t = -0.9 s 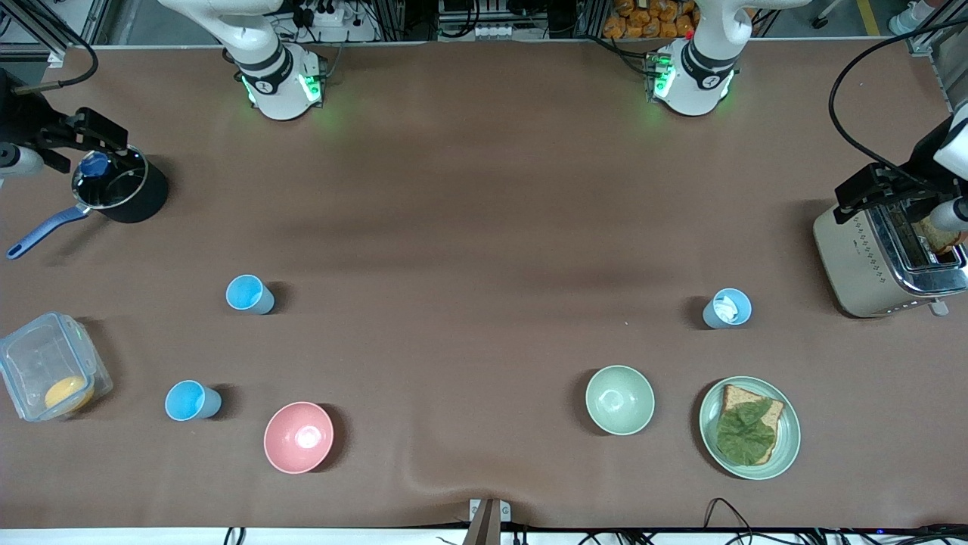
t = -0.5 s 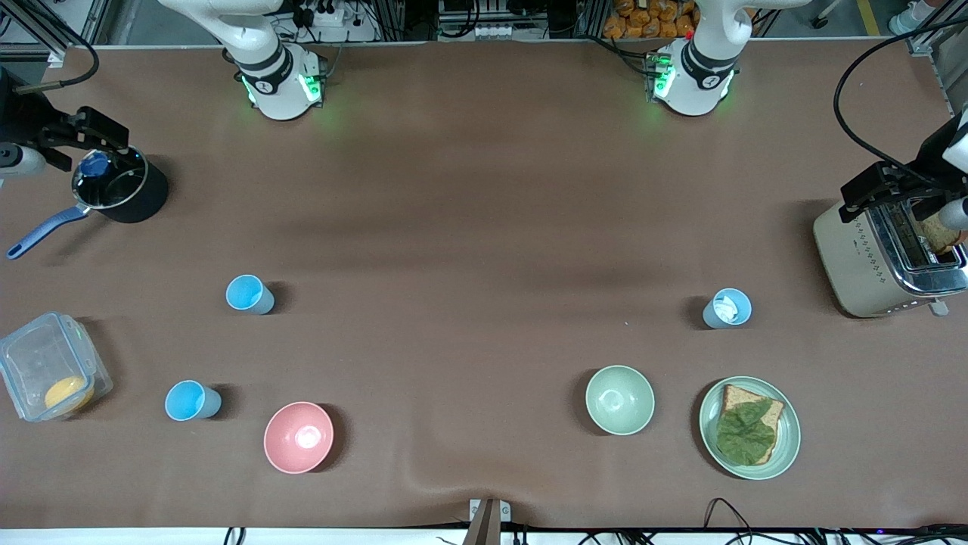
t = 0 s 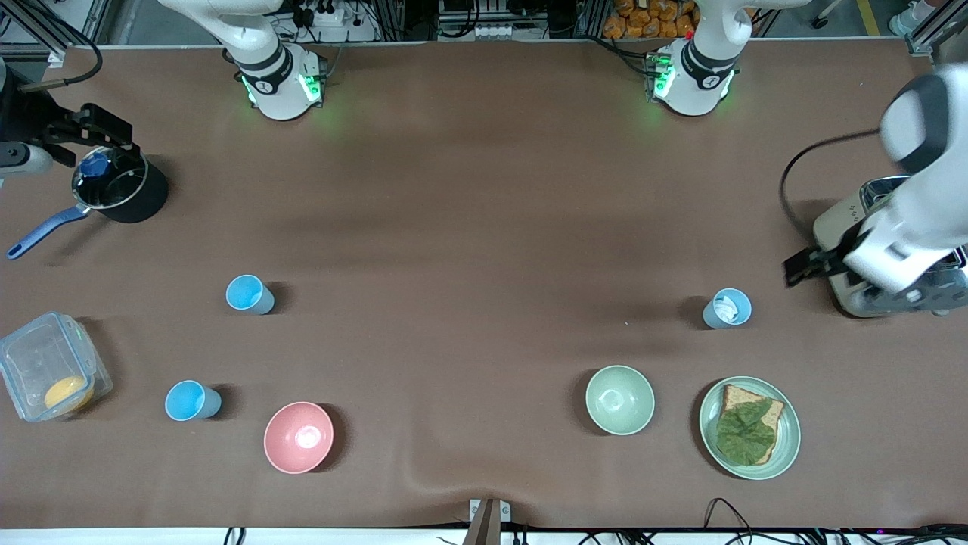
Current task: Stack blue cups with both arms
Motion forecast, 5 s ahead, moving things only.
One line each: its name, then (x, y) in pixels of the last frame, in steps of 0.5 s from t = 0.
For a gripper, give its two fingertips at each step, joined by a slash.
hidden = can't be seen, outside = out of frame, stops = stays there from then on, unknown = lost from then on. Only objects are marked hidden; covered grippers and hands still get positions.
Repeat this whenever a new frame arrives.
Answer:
blue cup: (250, 294) (250, 294) (250, 294) (250, 294) (250, 294) (251, 292) (253, 284) (277, 273) (326, 258) (417, 231) (464, 229)
pale blue cup with white contents: (728, 309) (728, 309) (728, 309) (728, 309) (719, 311) (653, 300) (551, 266) (489, 244) hidden (482, 254) (482, 254)
robot's left gripper: (791, 281)/(847, 279) (758, 308)/(804, 303) (739, 316)/(781, 312) (732, 312)/(764, 310) (733, 313)/(735, 313) (672, 306)/(674, 306) (544, 255)/(546, 255) (491, 245)/(492, 245) (480, 257)/(501, 255) (518, 246)/(566, 235) (676, 288)/(725, 268)
robot's right gripper: (78, 161)/(137, 154) (99, 172)/(153, 167) (146, 233)/(185, 235) (177, 270)/(216, 269) (202, 289)/(239, 289) (220, 286)/(242, 287) (230, 284)/(231, 284) (264, 271)/(265, 271) (302, 252)/(304, 252) (405, 214)/(407, 215) (460, 217)/(461, 218)

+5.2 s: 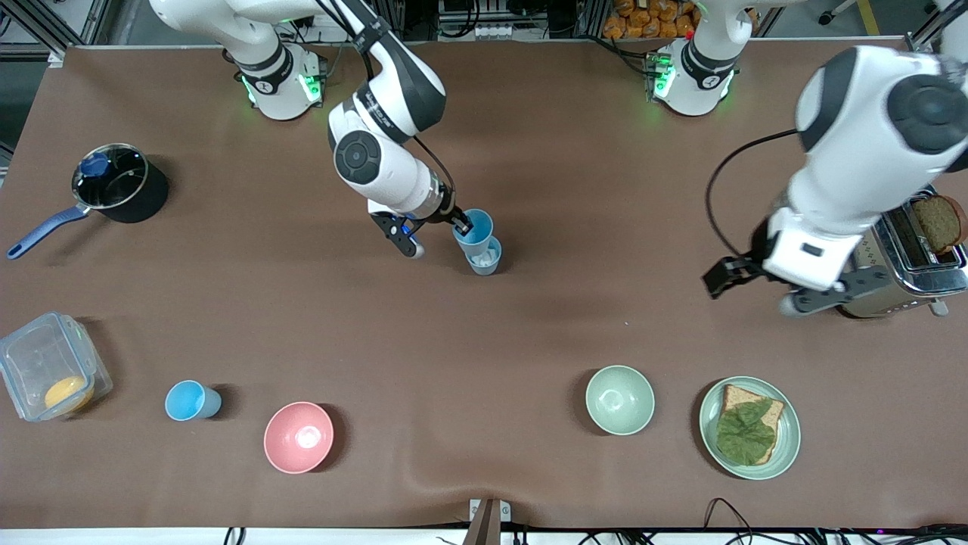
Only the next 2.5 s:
robot's left gripper: (714, 293)/(765, 277) (760, 269)/(819, 257) (799, 247)/(862, 236) (819, 221)/(886, 211) (819, 213)/(887, 206) (813, 212)/(881, 206)
robot's right gripper: (465, 219)/(466, 220) (474, 222)/(475, 223) (446, 217)/(465, 236) (279, 236)/(320, 250) (120, 206)/(170, 207) (37, 195)/(100, 189)

